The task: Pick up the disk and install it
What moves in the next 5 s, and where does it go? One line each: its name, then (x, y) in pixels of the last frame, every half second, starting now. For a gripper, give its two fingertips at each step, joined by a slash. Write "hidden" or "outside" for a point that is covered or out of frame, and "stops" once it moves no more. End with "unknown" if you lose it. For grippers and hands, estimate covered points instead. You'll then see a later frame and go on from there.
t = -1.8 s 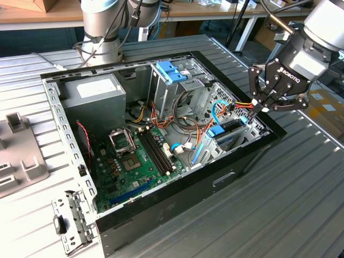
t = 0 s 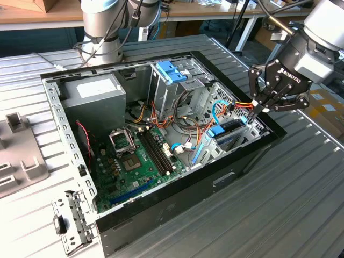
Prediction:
gripper: (254, 112)/(254, 112) (254, 112)/(254, 112) (254, 112)/(255, 112) (254, 113)/(255, 113) (255, 113)/(255, 113) (255, 114)/(255, 114) (256, 113)/(257, 113) (259, 112)/(259, 112) (259, 111)/(259, 112) (256, 110)/(262, 113) (254, 109)/(265, 113)

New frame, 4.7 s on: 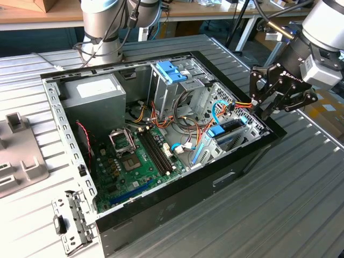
gripper: (255, 110)/(263, 113) (254, 109)/(265, 113) (254, 109)/(265, 113) (255, 109)/(266, 113) (255, 108)/(266, 113) (255, 108)/(266, 112) (255, 107)/(266, 111) (255, 106)/(266, 110) (256, 104)/(266, 109) stops

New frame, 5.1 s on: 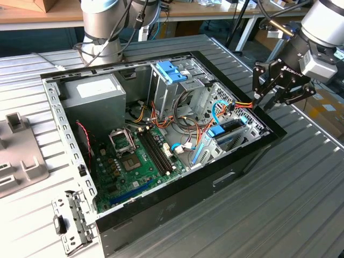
gripper: (257, 103)/(267, 107) (253, 100)/(263, 104) (252, 100)/(262, 103) (251, 101)/(261, 104) (250, 101)/(260, 105) (251, 101)/(260, 105) (254, 103)/(257, 104) (254, 103)/(257, 104) (255, 101)/(258, 102) (255, 98)/(258, 99) (254, 97)/(257, 98)

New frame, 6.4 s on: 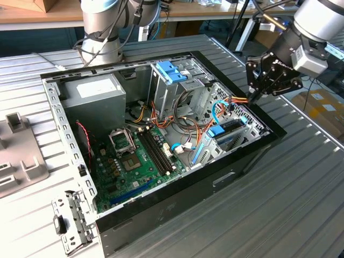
black SATA power cable plug: (250, 102) (248, 102) (246, 103) (243, 105) (243, 110) (244, 113) (245, 114) stops
gripper: (251, 97)/(254, 98) (249, 97)/(252, 98) (247, 99)/(249, 100) (245, 99)/(248, 100) (242, 100)/(245, 101) (246, 107)/(249, 108) (247, 108)/(250, 109) (247, 110)/(250, 111) stops

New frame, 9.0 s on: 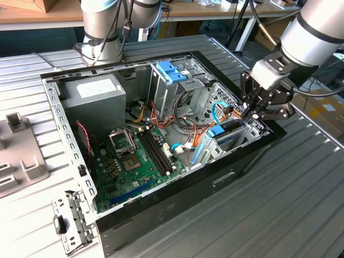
black SATA power cable plug: (242, 119) (241, 120) (241, 120) (241, 120) (241, 120) (241, 120) (241, 120) (240, 120) (236, 119) stops
gripper: (247, 114)/(249, 116) (245, 115)/(248, 117) (246, 115)/(248, 117) (246, 115)/(248, 117) (246, 115)/(248, 118) (246, 116)/(248, 118) (246, 116)/(248, 118) (245, 115)/(247, 117) (241, 114)/(243, 117) stops

